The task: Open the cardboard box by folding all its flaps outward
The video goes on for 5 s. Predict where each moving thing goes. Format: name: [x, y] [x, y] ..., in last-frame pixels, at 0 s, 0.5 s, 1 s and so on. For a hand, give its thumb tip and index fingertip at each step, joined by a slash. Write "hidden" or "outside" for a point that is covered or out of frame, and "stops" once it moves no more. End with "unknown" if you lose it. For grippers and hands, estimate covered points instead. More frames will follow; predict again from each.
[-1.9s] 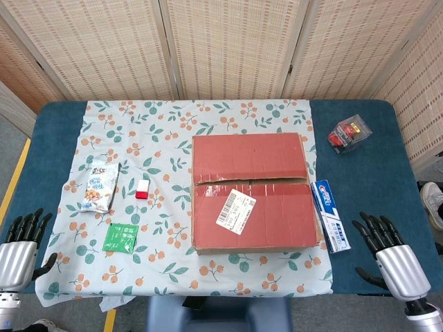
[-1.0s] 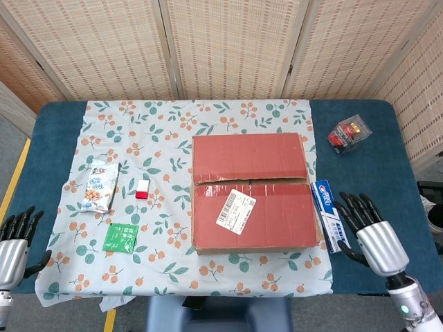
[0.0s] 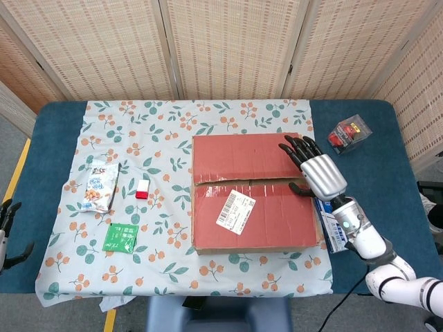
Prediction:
left robot hand: [33, 243]/[20, 203] [25, 242]/[10, 203] [15, 241]/[1, 203] [11, 238]/[0, 202] [10, 236]/[0, 200] [13, 236]/[0, 199] [18, 233]/[0, 196] [18, 233]/[0, 196] [19, 233]/[2, 195] [22, 232]/[7, 194] [30, 233]/[17, 194]
right robot hand: [289, 184]/[279, 145] [284, 174]/[271, 130] [277, 154]/[267, 108] [278, 120]/[273, 76] [277, 108]/[275, 64] [285, 138]/[281, 94] [297, 176]/[287, 135] [306, 194]/[286, 157] [307, 202]/[284, 165] [314, 215]/[286, 173] [327, 254]/[295, 200]

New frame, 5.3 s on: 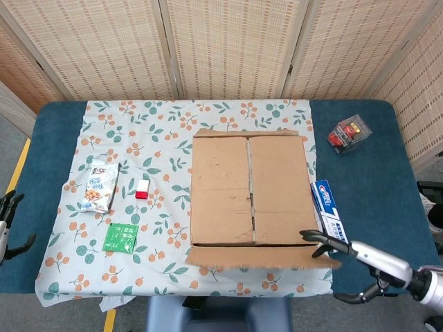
red and brown cardboard box: [253, 197] [252, 202] [252, 204] [252, 204] [252, 204] [252, 204] [252, 204] [253, 204] [255, 204] [258, 204] [259, 204]
left robot hand: [35, 234]/[24, 195] [39, 236]/[30, 196] [33, 234]/[20, 196] [17, 234]/[0, 198] [12, 234]/[0, 199] [12, 234]/[0, 199] [11, 233]/[0, 198] [13, 233]/[0, 197] [15, 230]/[5, 195] [21, 226]/[16, 193] [30, 224]/[26, 192]
right robot hand: [334, 295]/[300, 232] [327, 310]/[301, 255] [291, 225]/[280, 211] [237, 216]/[239, 206] [233, 212]/[239, 202] [239, 210]/[244, 199] [245, 207]/[250, 195] [255, 203]/[263, 191] [279, 195]/[288, 187] [324, 193]/[328, 190] [357, 199]/[359, 191]

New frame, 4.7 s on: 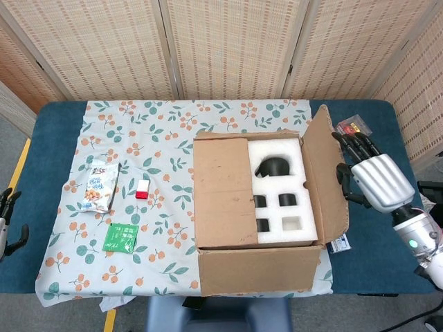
left robot hand: [26, 225]/[21, 192] [33, 223]/[30, 191] [58, 216]/[64, 191] [115, 199]/[132, 190] [180, 188]/[190, 188] [226, 182]/[231, 187] [247, 184]/[252, 189] [251, 185]/[257, 188] [248, 185]/[253, 185] [241, 182]/[246, 180] [228, 173]/[234, 169]
right robot hand: [345, 195]/[345, 192] [364, 202]/[367, 190] [379, 210]/[384, 192] [392, 214]/[397, 195] [398, 211]/[402, 192] [395, 210]/[399, 192] [396, 212]/[398, 195] [396, 216]/[396, 198] [402, 214]/[403, 197] stops

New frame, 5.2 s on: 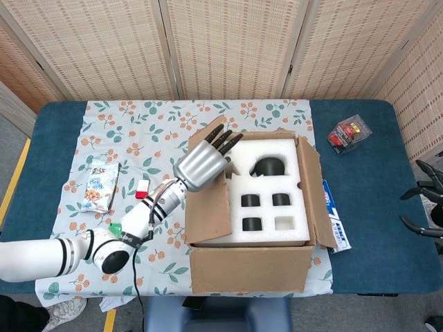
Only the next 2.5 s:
left robot hand: [223, 168]/[228, 164] [189, 157]/[196, 149] [147, 161]/[158, 144] [104, 174]/[119, 143] [39, 213]/[33, 177] [24, 230]/[10, 194]
right robot hand: [400, 216]/[401, 199] [397, 217]/[398, 199] [393, 215]/[394, 195] [389, 212]/[390, 189] [385, 204]/[395, 170] [375, 205]/[388, 168]

